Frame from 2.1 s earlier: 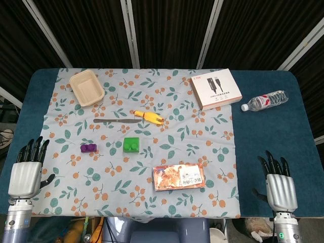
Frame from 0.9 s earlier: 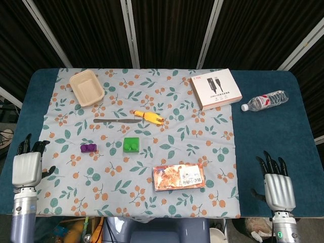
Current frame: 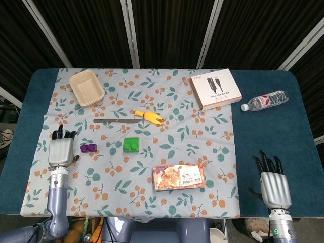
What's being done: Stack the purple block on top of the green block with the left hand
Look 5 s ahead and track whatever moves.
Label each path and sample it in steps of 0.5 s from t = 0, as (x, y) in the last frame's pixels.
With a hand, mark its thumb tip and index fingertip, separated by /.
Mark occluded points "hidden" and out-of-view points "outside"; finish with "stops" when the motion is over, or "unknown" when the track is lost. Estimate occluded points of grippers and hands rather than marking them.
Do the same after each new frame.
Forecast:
purple block: (89, 148) (89, 148) (89, 148) (89, 148) (89, 148) (89, 148) (89, 148) (89, 148) (89, 147) (91, 146) (97, 143)
left robot hand: (78, 156)/(76, 133) (86, 157)/(84, 134) (87, 156)/(86, 135) (89, 155)/(88, 137) (90, 154)/(89, 139) (90, 154)/(88, 140) (91, 154)/(90, 140) (90, 153)/(89, 141) (89, 152)/(89, 141) (92, 150)/(91, 140) (98, 147)/(96, 137)

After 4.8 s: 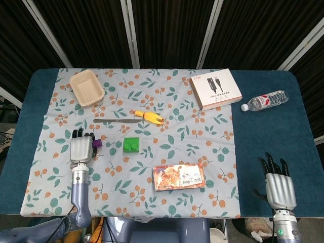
purple block: (94, 144) (101, 140) (104, 138) (108, 137) (115, 136) (122, 139) (124, 143) (120, 146) (120, 144) (123, 144) (129, 145)
left robot hand: (95, 149)/(93, 139) (102, 145)/(101, 135) (104, 143)/(104, 133) (107, 143)/(108, 132) (115, 142)/(117, 131) (120, 144)/(124, 133) (122, 148)/(126, 137) (119, 150)/(122, 140) (119, 149)/(122, 138) (122, 148)/(124, 137) (128, 149)/(131, 139)

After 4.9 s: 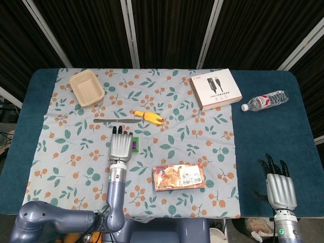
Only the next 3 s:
purple block: (128, 145) (131, 145) (128, 144) (124, 143) (120, 140) (125, 142) (125, 142)
green block: (131, 145) (132, 144) (130, 144) (127, 142) stops
left robot hand: (128, 149)/(130, 139) (131, 149)/(133, 139) (128, 149)/(130, 138) (123, 148)/(125, 137) (119, 146)/(120, 134) (118, 144)/(120, 125) (116, 148)/(120, 122)

